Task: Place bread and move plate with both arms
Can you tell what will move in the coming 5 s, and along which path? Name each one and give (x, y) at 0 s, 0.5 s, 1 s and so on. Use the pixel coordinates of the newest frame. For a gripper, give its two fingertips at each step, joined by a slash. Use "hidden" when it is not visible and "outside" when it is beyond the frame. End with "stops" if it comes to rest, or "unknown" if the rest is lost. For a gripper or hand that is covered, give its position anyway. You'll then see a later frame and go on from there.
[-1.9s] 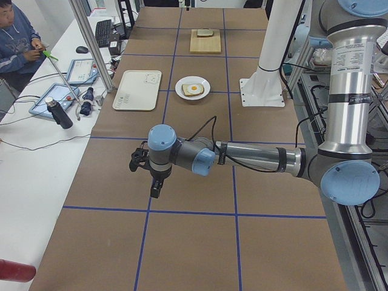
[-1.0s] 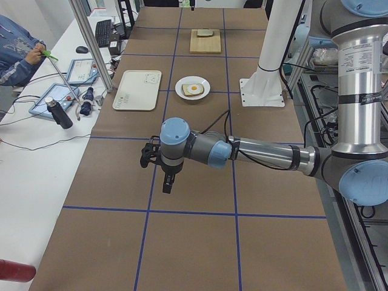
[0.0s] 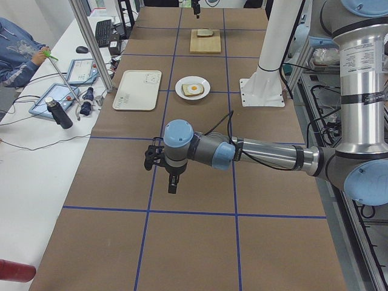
robot's right gripper: (199, 18)/(196, 14) (199, 22)/(196, 18) (200, 25)/(197, 21) (201, 27)/(200, 24) (201, 28)/(200, 24) (201, 30)/(200, 26) stops

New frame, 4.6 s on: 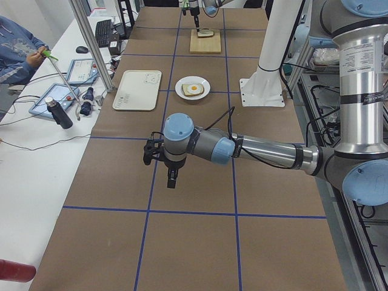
plain bread slice: (206, 33) (205, 33) (205, 33) (202, 33) (198, 32) (193, 31) (191, 37) (193, 53) (194, 65) (195, 72) (196, 78)
robot's right gripper: (199, 31)/(199, 29) (200, 31)/(199, 29) (199, 30)/(199, 30) (198, 29)/(198, 29) (196, 25)/(196, 24) (192, 21)/(192, 20) (186, 27)/(186, 27) (190, 45)/(190, 45) (188, 57)/(188, 57) (188, 65)/(188, 65) (191, 70)/(190, 70)

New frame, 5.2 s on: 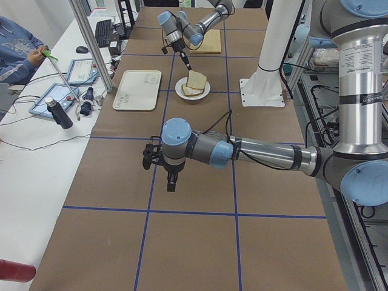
robot's left gripper: (171, 188)/(174, 168) (171, 187)/(174, 166) (171, 185)/(173, 165) (171, 185)/(173, 165) (171, 185)/(173, 165) (171, 185)/(172, 165) (169, 185)/(171, 165) (170, 183)/(171, 162) (170, 180)/(171, 159) (166, 159)/(166, 140) (169, 132)/(168, 115)
robot's right gripper: (191, 71)/(191, 70) (192, 72)/(192, 71) (193, 72)/(193, 72) (193, 71)/(193, 71) (193, 72)/(193, 72) (191, 74)/(191, 74) (188, 75)/(188, 75) (186, 76)/(186, 76) (185, 76)/(185, 75) (180, 64)/(180, 60) (174, 46)/(175, 42)

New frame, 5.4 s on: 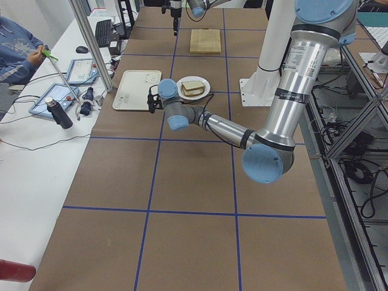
plain bread slice: (193, 86) (193, 86) (193, 86) (193, 86) (193, 86) (193, 86) (191, 83) (189, 78) (187, 74) (176, 73) (159, 75)
round white plate: (193, 88) (193, 88) (193, 88) (193, 88) (193, 88) (193, 88) (191, 85) (189, 81) (187, 77) (176, 76) (161, 78)
toast with fried egg: (193, 90) (193, 90) (193, 90) (193, 90) (193, 90) (193, 90) (191, 87) (189, 82) (187, 78) (176, 78) (161, 79)
robot's left gripper: (173, 119)/(172, 103) (188, 107)/(185, 94) (196, 102)/(193, 91) (197, 101)/(195, 92) (198, 100)/(196, 93) (198, 99)/(197, 93) (199, 98)/(197, 93) (199, 95)/(199, 95) (197, 87)/(197, 86) (185, 78)/(184, 77) (167, 81)/(167, 81)
robot's right gripper: (177, 36)/(177, 31) (183, 28)/(184, 24) (185, 26)/(185, 22) stops

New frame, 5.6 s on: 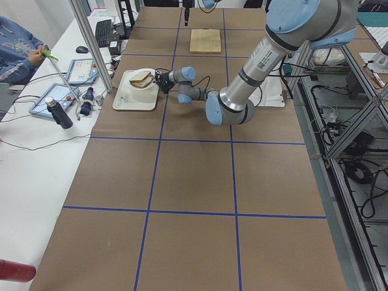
robot's left gripper: (155, 82)/(154, 82) (154, 79)/(153, 78) (156, 80)/(154, 78) (165, 84)/(158, 73) (165, 103)/(160, 88) (144, 135)/(146, 120) (123, 157)/(133, 147) (141, 144)/(150, 132) (162, 135)/(166, 118) (166, 132)/(168, 115) (163, 143)/(165, 124)
robot's right gripper: (187, 26)/(188, 22) (188, 26)/(188, 22) (188, 26)/(189, 22) (188, 26)/(188, 22) (188, 26)/(188, 22) (186, 24)/(187, 19) (185, 19)/(185, 14) (191, 18)/(190, 13) (194, 20)/(193, 16) (194, 20)/(193, 17) (191, 18)/(190, 15)

